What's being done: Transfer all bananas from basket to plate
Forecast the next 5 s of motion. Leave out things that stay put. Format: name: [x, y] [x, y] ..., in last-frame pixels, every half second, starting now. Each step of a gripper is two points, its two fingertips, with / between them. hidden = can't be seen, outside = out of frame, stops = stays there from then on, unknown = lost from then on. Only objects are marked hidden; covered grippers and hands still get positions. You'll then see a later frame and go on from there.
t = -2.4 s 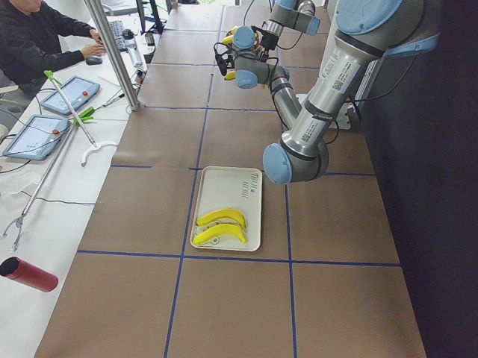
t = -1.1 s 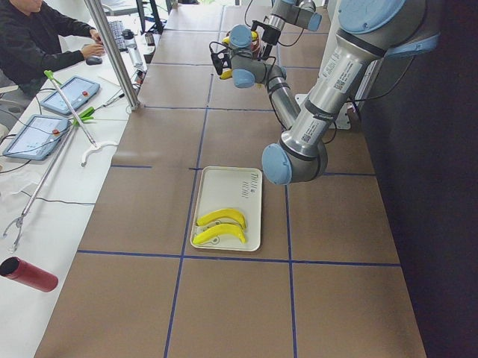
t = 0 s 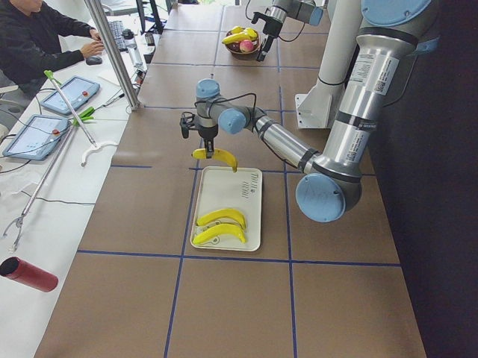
yellow banana: [217, 157] [221, 178] [225, 199] [225, 204] stops
robot's left gripper: [211, 162]/[210, 156] [220, 191]/[219, 185] [218, 200]/[217, 195] [216, 198]/[213, 182] [215, 171]/[214, 154] [221, 147]/[219, 131] [225, 136]/[222, 120] stops
robot's right gripper: [262, 61]/[259, 62] [262, 62]/[259, 62] [262, 62]/[259, 63] [261, 62]/[259, 62] [252, 51]/[252, 47] [251, 38]/[249, 31] [247, 34]/[246, 26] [245, 38]/[244, 29] [245, 40]/[244, 32] stops

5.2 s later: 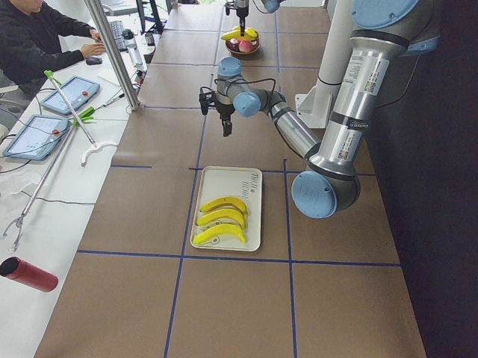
yellow banana: [236, 35] [234, 28] [233, 28] [237, 42] [240, 55] [245, 60] [249, 65] [249, 66] [249, 66] [248, 66] [239, 99]
robot's left gripper: [226, 136]/[223, 120] [226, 136]/[223, 120] [227, 134]/[224, 117] [229, 117]/[224, 99] [233, 92]/[228, 73] [240, 76]/[236, 56] [246, 72]/[242, 53] [248, 73]/[244, 55] [248, 67]/[246, 59] [245, 68]/[244, 61] [230, 90]/[228, 83]
robot's right gripper: [244, 37]/[244, 33] [243, 26]/[243, 23] [238, 26]/[237, 24] [237, 37]/[237, 36] [250, 54]/[250, 55] [262, 62]/[261, 63] [265, 64]/[263, 65] [265, 64]/[263, 65] [265, 63]/[263, 65] [267, 57]/[263, 61] [268, 50]/[265, 54]

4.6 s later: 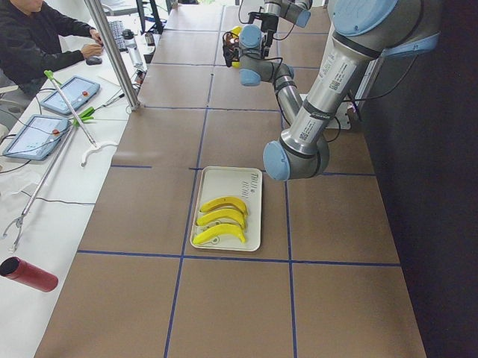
yellow banana: [248, 66] [236, 107] [230, 145] [232, 172] [230, 177] [229, 181] stops
robot's left gripper: [243, 69]/[241, 61] [227, 99]/[226, 93] [222, 149]/[222, 143] [225, 176]/[223, 170] [223, 186]/[221, 173] [221, 170]/[220, 153] [208, 180]/[214, 162] [208, 228]/[216, 204] [224, 263]/[228, 236] stops
robot's right gripper: [267, 55]/[263, 59] [268, 48]/[264, 52] [256, 42]/[254, 45] [245, 40]/[245, 39] [241, 36]/[242, 35] [236, 25]/[235, 19] [231, 4]/outside outside outside outside outside

